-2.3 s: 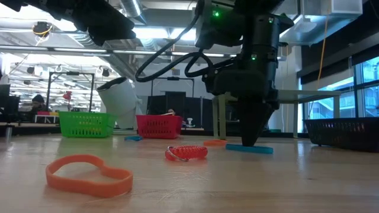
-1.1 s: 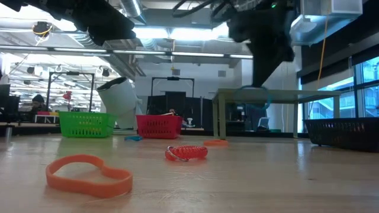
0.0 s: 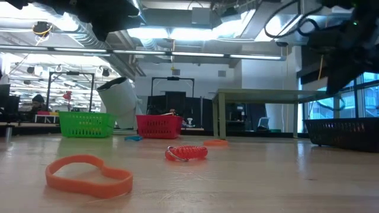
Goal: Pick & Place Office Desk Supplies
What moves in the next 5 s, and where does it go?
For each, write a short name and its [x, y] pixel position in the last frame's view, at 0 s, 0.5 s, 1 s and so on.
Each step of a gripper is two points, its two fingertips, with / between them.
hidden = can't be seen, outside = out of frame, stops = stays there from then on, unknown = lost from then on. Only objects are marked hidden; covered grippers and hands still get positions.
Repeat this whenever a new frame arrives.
orange rubber wristband: [216, 143] [216, 143] [216, 143] [216, 143] [216, 143] [216, 143] [216, 143] [216, 143] [216, 143] [216, 136] [220, 94]
robot's left gripper: [141, 24]/[139, 13] [141, 24]/[139, 13] [141, 24]/[139, 13] [141, 24]/[139, 13] [141, 32]/[142, 21] [137, 44]/[137, 34] stops
robot's right gripper: [329, 95]/[329, 95] [343, 104]/[343, 104] [340, 102]/[349, 105] [297, 72]/[304, 81] [246, 41]/[247, 49] [223, 93]/[222, 96] [218, 129]/[216, 128] [210, 143]/[208, 143] [208, 150]/[208, 150] [211, 130]/[211, 130] [211, 80]/[211, 80]

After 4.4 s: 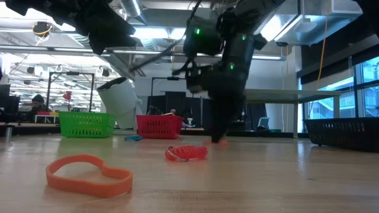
orange rubber wristband: [216, 142] [220, 99] [243, 71] [291, 74] [345, 100] [365, 113] [367, 117] hidden hidden hidden hidden
robot's left gripper: [137, 44]/[136, 33] [137, 44]/[135, 33] [136, 42]/[134, 31] [136, 40]/[134, 28] [136, 40]/[134, 28] [136, 40]/[134, 28] [136, 40]/[134, 28] [136, 40]/[134, 28] [135, 32]/[130, 17] [132, 37]/[127, 23] [132, 40]/[127, 26]
robot's right gripper: [213, 139]/[213, 139] [211, 86]/[211, 86] [230, 56]/[230, 56] [276, 59]/[276, 59] [340, 98]/[340, 98] [358, 117]/[358, 117] [359, 117]/[359, 117] [351, 115]/[364, 119] [303, 58]/[307, 68] [279, 51]/[273, 59] [219, 36]/[207, 43]

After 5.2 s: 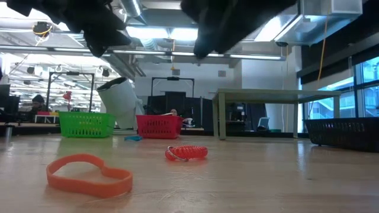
red coil keychain: [187, 153] [187, 153] [187, 153] [188, 152] [191, 151] [188, 99] hidden hidden hidden hidden hidden
robot's left gripper: [131, 42]/[126, 28] [129, 45]/[125, 32] [129, 44]/[125, 31] [130, 44]/[125, 32] [130, 44]/[125, 32] [131, 45]/[127, 33] [146, 19]/[143, 7] outside outside outside outside
robot's right gripper: [218, 51]/[199, 56] [207, 81]/[184, 83] [199, 116]/[181, 115] [205, 163]/[186, 155] [193, 160]/[192, 159] [190, 113]/[190, 113] outside outside outside outside outside

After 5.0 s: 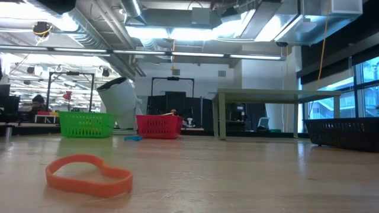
red coil keychain: hidden hidden hidden hidden hidden hidden hidden hidden [111, 72] [98, 89] [86, 106]
robot's left gripper: outside outside outside outside outside outside outside outside [125, 61]/[125, 61] [102, 92]/[103, 92] [88, 111]/[88, 111]
robot's right gripper: outside outside outside outside outside outside outside outside outside [273, 62]/[276, 73] [257, 41]/[260, 59]

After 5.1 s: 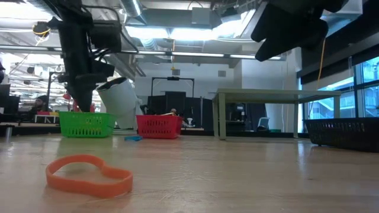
red coil keychain: [84, 109] [83, 117] [83, 126] [82, 131] stops
blue rubber wristband: [133, 138] [133, 138] [133, 138] [133, 138] [133, 138] [133, 138] [133, 138] [134, 137] [136, 108] [137, 79] hidden
robot's left gripper: [86, 113]/[87, 113] [83, 118]/[85, 120] [89, 108]/[93, 112] [123, 92]/[132, 87] [125, 116]/[135, 116] [128, 132]/[139, 134] [130, 142]/[141, 144] [133, 144]/[133, 144] [131, 138]/[132, 138] [142, 108]/[142, 108] [167, 12]/[167, 11]
robot's right gripper: [256, 39]/[258, 58] [254, 35]/[256, 55] [254, 33]/[256, 54] [252, 31]/[255, 52] [250, 24]/[252, 47] [251, 23]/[250, 44] [251, 21]/[249, 43] [251, 9]/[248, 37] [250, 7]/[247, 35] [238, 7]/[236, 30] outside

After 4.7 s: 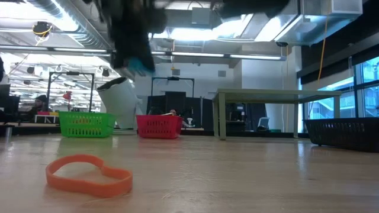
blue rubber wristband: [138, 67] hidden hidden hidden hidden hidden hidden hidden hidden hidden [370, 110]
robot's left gripper: [153, 73]/[153, 73] outside outside outside outside outside outside [142, 17]/[144, 6] [128, 20]/[122, 3] [125, 15]/outside [124, 15]/outside
robot's right gripper: outside/[222, 14] outside outside outside outside outside [251, 3]/[251, 3] [320, 43]/[320, 43] [365, 90]/[365, 90] outside [361, 107]/[370, 104]

